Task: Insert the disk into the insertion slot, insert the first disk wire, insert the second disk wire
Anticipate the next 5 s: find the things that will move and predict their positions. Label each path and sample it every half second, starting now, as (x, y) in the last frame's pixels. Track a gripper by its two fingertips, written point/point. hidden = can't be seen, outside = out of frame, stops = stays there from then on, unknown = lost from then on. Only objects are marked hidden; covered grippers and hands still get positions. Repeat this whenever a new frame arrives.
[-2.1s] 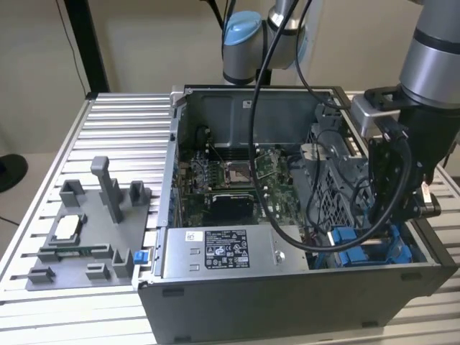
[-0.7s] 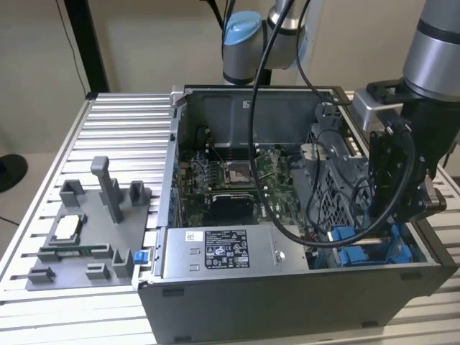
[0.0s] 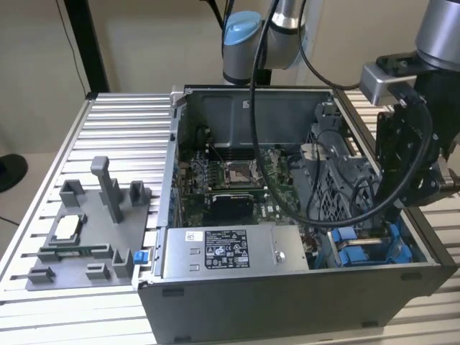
black two-finger gripper: (376, 203)/(383, 219) (380, 198)/(388, 214) (383, 194)/(392, 210) (385, 193)/(393, 209) (386, 191)/(395, 207) (388, 190)/(396, 206) (392, 189)/(401, 206) (396, 189)/(406, 206) (397, 186)/(406, 203) (395, 182)/(404, 199) (393, 177)/(401, 194)

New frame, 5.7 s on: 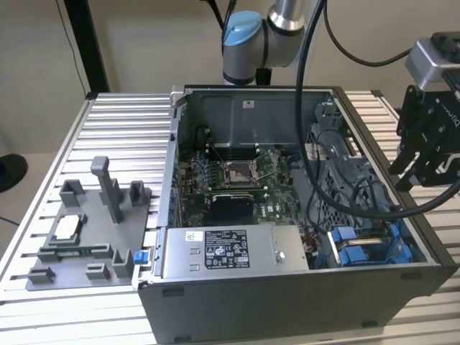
black two-finger gripper: (390, 171)/(398, 188) (394, 176)/(402, 194) (397, 181)/(405, 200) (400, 187)/(408, 206) (403, 192)/(412, 212) (401, 195)/(409, 215) (400, 197)/(408, 217) (400, 199)/(408, 220) (397, 197)/(405, 217) (392, 196)/(399, 215) (388, 195)/(394, 212)

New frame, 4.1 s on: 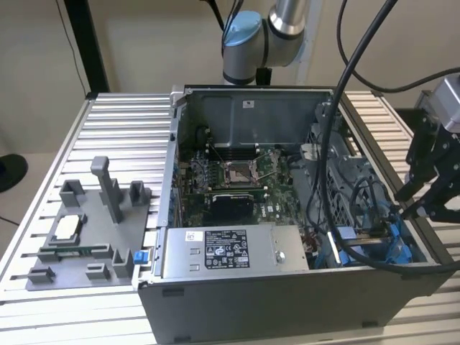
black disk cable connector: (392, 207) (392, 207) (391, 207) (391, 206) (390, 205) (389, 204) (389, 203) (388, 203) (386, 201) (384, 194) (388, 184)
black two-finger gripper: (397, 197)/(404, 217) (391, 196)/(398, 214) (388, 195)/(394, 212) (388, 196)/(393, 211) (387, 196)/(392, 209) (387, 197)/(391, 208) (387, 197)/(390, 206) (386, 196)/(389, 205) (385, 194)/(388, 204) (383, 187)/(386, 197) (387, 177)/(390, 187)

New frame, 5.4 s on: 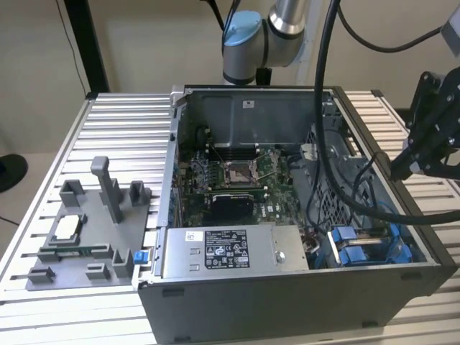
black disk cable connector: (392, 175) (390, 175) (388, 176) (386, 176) (382, 180) (376, 185) (375, 189) (374, 194) (373, 198) (372, 200) (371, 203)
black two-finger gripper: (391, 168)/(395, 178) (389, 169)/(393, 179) (387, 169)/(391, 179) (385, 170)/(389, 180) (380, 173)/(384, 183) (374, 178)/(378, 188) (373, 182)/(376, 192) (372, 186)/(376, 196) (372, 190)/(375, 201) (370, 193)/(374, 203) (370, 195)/(373, 206)

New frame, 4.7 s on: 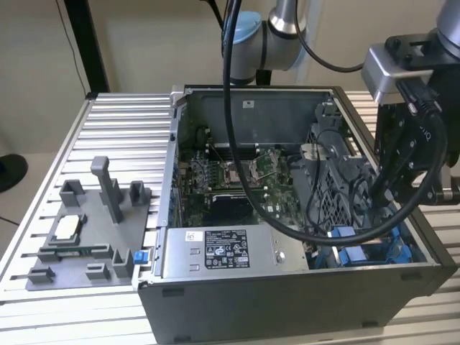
black disk cable connector: (372, 201) (371, 204) (371, 206) (370, 207) (370, 207) (369, 208) (369, 210) (368, 212) (366, 212) (362, 210) (359, 212)
black two-finger gripper: (370, 193)/(374, 203) (370, 197)/(373, 207) (369, 199)/(373, 209) (369, 200)/(372, 210) (368, 200)/(372, 210) (368, 201)/(371, 211) (367, 203)/(371, 213) (366, 206)/(370, 216) (364, 206)/(368, 216) (360, 203)/(364, 213) (358, 205)/(361, 215)

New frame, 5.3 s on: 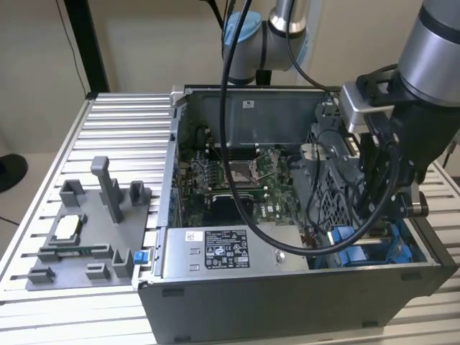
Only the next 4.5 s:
black disk cable connector: (358, 213) (357, 215) (357, 215) (357, 215) (357, 216) (357, 216) (358, 217) (359, 218) (360, 220) (362, 222)
black two-finger gripper: (356, 206)/(360, 216) (356, 208)/(359, 218) (356, 208)/(359, 218) (356, 209)/(359, 219) (356, 209)/(359, 219) (356, 209)/(359, 219) (356, 210)/(360, 220) (357, 212)/(361, 222) (359, 214)/(362, 224) (360, 215)/(364, 225)

